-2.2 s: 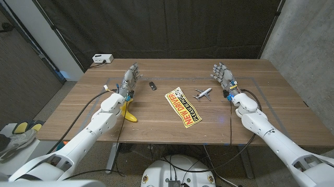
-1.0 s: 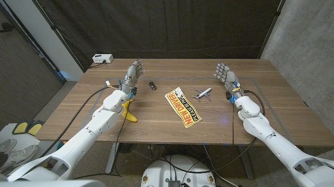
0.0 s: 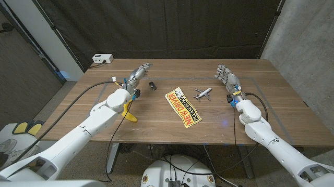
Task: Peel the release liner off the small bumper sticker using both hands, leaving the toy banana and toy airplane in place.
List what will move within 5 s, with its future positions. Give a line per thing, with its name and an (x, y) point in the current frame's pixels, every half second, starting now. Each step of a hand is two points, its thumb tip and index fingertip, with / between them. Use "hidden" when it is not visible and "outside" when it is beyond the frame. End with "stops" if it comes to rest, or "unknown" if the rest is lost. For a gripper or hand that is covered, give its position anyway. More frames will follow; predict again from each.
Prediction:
left robot hand: (147, 72)/(152, 64) (157, 69)/(157, 66) (165, 72)/(157, 67) (168, 78)/(159, 71) (171, 82)/(162, 76) (172, 87)/(163, 81) (172, 89)/(164, 84) (173, 87)/(166, 82) (174, 85)/(168, 80) (175, 85)/(170, 80) (176, 87)/(172, 83)
right robot hand: (215, 76)/(222, 65) (217, 77)/(223, 67) (218, 79)/(225, 68) (220, 80)/(226, 69) (221, 81)/(227, 70) (221, 81)/(227, 71) (222, 82)/(228, 72) (223, 82)/(229, 72) (224, 83)/(230, 73) stops

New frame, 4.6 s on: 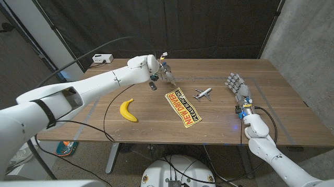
yellow bumper sticker with white liner: (183, 107) (183, 107) (183, 107) (184, 108) (184, 108) (184, 107) (185, 99) (185, 90) (187, 84) (191, 81) (195, 80)
left robot hand: (175, 85)/(170, 81) (176, 87)/(172, 83) (177, 88)/(174, 85) (178, 89)/(176, 86) (178, 90)/(177, 87) (178, 89)/(178, 86) (179, 82)/(181, 79) (182, 75)/(184, 70) (187, 67)/(189, 63) (192, 63)/(193, 60) (197, 62)/(197, 59)
right robot hand: (225, 84)/(232, 73) (226, 84)/(233, 74) (227, 85)/(234, 75) (228, 85)/(234, 75) (228, 85)/(235, 75) (228, 85)/(235, 75) (227, 85)/(234, 75) (226, 84)/(231, 74) (223, 80)/(227, 71) (220, 77)/(222, 67) (218, 73)/(217, 64)

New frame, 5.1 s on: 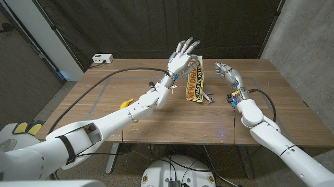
yellow bumper sticker with white liner: (195, 79) (197, 81) (198, 81) (195, 81) (195, 81) (199, 81) (202, 81) (199, 76) (199, 75) (201, 75) (204, 78)
right robot hand: (218, 72)/(216, 63) (211, 66)/(210, 60) (205, 61)/(206, 57) (205, 62)/(206, 59) (207, 60)/(207, 59) (210, 57)/(209, 59) (214, 55)/(211, 59) (212, 55)/(213, 55) (211, 56)/(214, 54) (210, 57)/(216, 54) (209, 57)/(217, 56)

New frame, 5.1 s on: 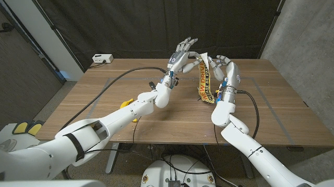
left robot hand: (201, 60)/(200, 57) (202, 62)/(201, 58) (203, 63)/(203, 59) (203, 65)/(203, 60) (202, 66)/(201, 61) (200, 66)/(199, 62) (197, 67)/(197, 62) (195, 69)/(194, 65) (192, 73)/(191, 70) (190, 78)/(189, 75) (188, 82)/(187, 80)
right robot hand: (209, 58)/(217, 56) (209, 58)/(214, 57) (208, 58)/(211, 57) (209, 58)/(210, 57) (210, 57)/(212, 57) (212, 55)/(214, 57) (212, 54)/(214, 56) stops

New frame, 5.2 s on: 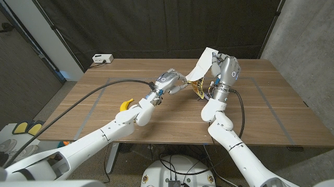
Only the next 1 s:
yellow bumper sticker with white liner: (199, 74) (198, 74) (197, 92)
left robot hand: (187, 84)/(186, 82) (186, 83)/(185, 81) (189, 85)/(187, 68)
right robot hand: (214, 53)/(217, 55) (212, 53)/(215, 54) (207, 53)/(219, 45)

